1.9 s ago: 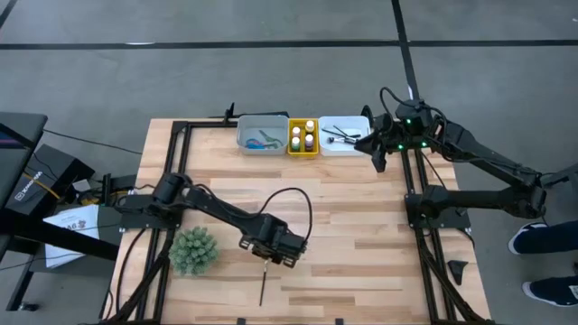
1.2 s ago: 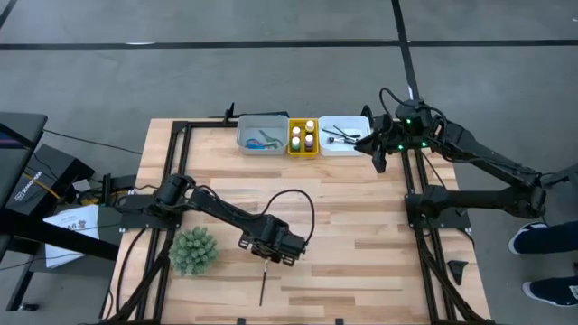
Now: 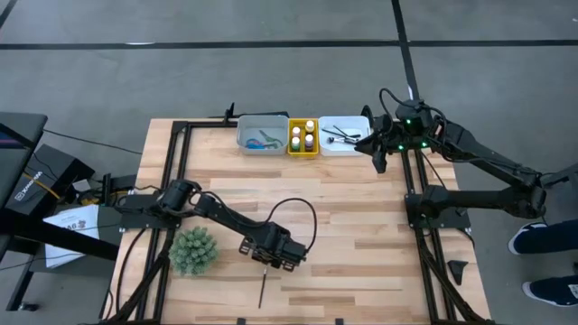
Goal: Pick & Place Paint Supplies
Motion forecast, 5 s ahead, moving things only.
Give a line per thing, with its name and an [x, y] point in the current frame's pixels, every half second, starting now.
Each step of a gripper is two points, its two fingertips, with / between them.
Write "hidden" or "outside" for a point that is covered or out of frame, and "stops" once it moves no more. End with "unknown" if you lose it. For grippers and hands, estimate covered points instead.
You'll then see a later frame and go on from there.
thin black paintbrush: [263, 283] [263, 283] [263, 283] [263, 283] [263, 282] [270, 256] [275, 221] [272, 200] [271, 190] [266, 197] [265, 194]
robot's left gripper: [264, 261]/[270, 264] [262, 266]/[268, 269] [264, 263]/[270, 265] [267, 264]/[270, 265] [270, 263]/[270, 263] [278, 245]/[278, 245] [287, 200]/[287, 200] [282, 184]/[282, 184] [275, 177]/[275, 177] [272, 188]/[272, 188] [267, 182]/[267, 182]
robot's right gripper: [354, 149]/[355, 145] [354, 149]/[355, 146] [354, 149]/[355, 146] [354, 149]/[355, 146] [354, 149]/[355, 146] [354, 149]/[355, 146] [352, 142]/[354, 139] [349, 142]/[351, 140] [352, 136]/[354, 136] [350, 140]/[352, 140] [320, 150]/[323, 150]

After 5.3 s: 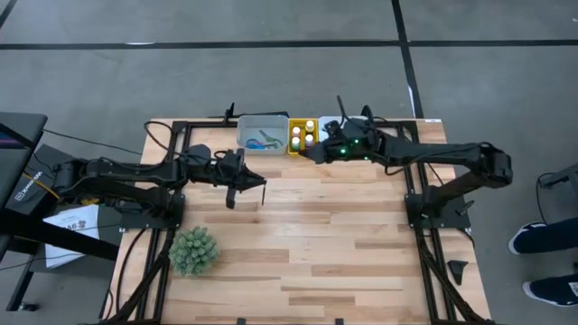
thin black paintbrush: [264, 192] [268, 175] [273, 158] [274, 151] stops
robot's left gripper: [267, 181]/[267, 181] [268, 170]/[268, 170] [274, 144]/[274, 144] [271, 125]/[271, 125] [269, 129]/[269, 129] stops
robot's right gripper: [299, 153]/[301, 152] [291, 153]/[292, 152] [290, 145]/[291, 143] [291, 127]/[292, 124] [293, 136]/[294, 126] [282, 150]/[282, 139] [265, 154]/[264, 143] [266, 159]/[265, 148] [268, 156]/[268, 147] [269, 154]/[268, 150] [269, 151]/[269, 149]

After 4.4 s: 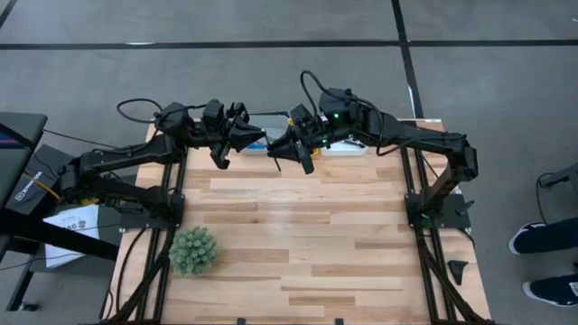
robot's left gripper: [266, 132]/[266, 132] [266, 132]/[266, 132] [266, 132]/[266, 132] [259, 122]/[257, 129] [253, 130]/[251, 139] [242, 154]/[241, 159] [247, 166]/[247, 167] [242, 187]/[242, 187] [226, 207]/[226, 207] [218, 204]/[218, 204] [223, 198]/[223, 198]

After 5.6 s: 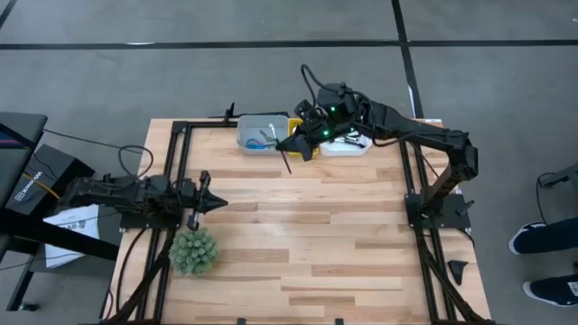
thin black paintbrush: [281, 149] [281, 148] [280, 146] [284, 134] [299, 126] [319, 121] [333, 123] [340, 131] stops
robot's right gripper: [277, 149]/[277, 148] [278, 147]/[278, 147] [278, 148]/[278, 148] [278, 133]/[278, 132] [291, 123]/[291, 122] [316, 123]/[316, 122] [330, 116]/[330, 116] [337, 131]/[337, 131] [337, 128]/[337, 127] [340, 134]/[340, 134] [341, 135]/[341, 135]

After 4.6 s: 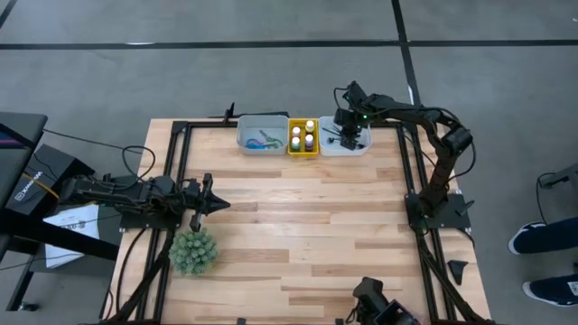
robot's right gripper: [340, 135]/[340, 134] [341, 135]/[342, 135] [341, 136]/[341, 135] [341, 136]/[341, 134] [336, 133]/[337, 132] [328, 124]/[328, 124] [319, 153]/[319, 153] [305, 173]/[305, 173] [306, 192]/[306, 192] [321, 194]/[321, 194] [335, 194]/[335, 194]

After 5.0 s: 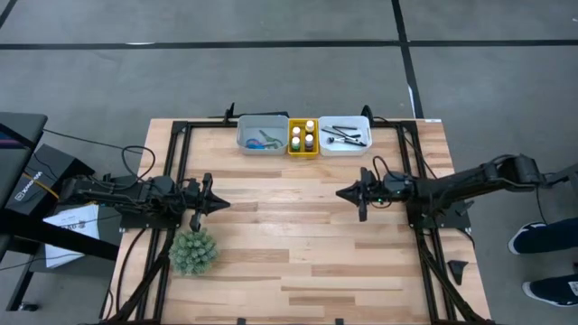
robot's right gripper: [335, 194]/[335, 194] [344, 194]/[344, 194] [353, 198]/[353, 198] [359, 201]/[359, 201] [364, 198]/[364, 198] stops

